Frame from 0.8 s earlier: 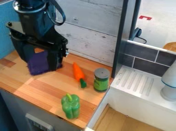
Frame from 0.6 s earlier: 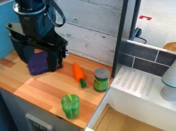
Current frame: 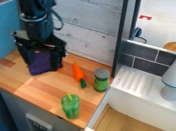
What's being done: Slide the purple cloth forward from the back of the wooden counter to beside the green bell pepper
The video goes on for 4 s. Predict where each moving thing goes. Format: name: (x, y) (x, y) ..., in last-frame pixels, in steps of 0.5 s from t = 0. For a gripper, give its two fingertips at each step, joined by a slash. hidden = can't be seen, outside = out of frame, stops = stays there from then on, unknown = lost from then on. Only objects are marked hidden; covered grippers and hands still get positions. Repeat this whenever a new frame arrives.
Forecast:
purple cloth: (43, 62) (43, 62) (43, 62) (43, 62) (43, 62) (45, 67) (48, 77) (50, 83) (51, 86)
black robot gripper: (30, 65)/(54, 71) (28, 57)/(49, 60) (28, 58)/(47, 60) (27, 59)/(44, 60) (30, 61)/(46, 63) (32, 68)/(49, 70) (35, 77)/(53, 80) (38, 79)/(56, 83) (39, 76)/(58, 81)

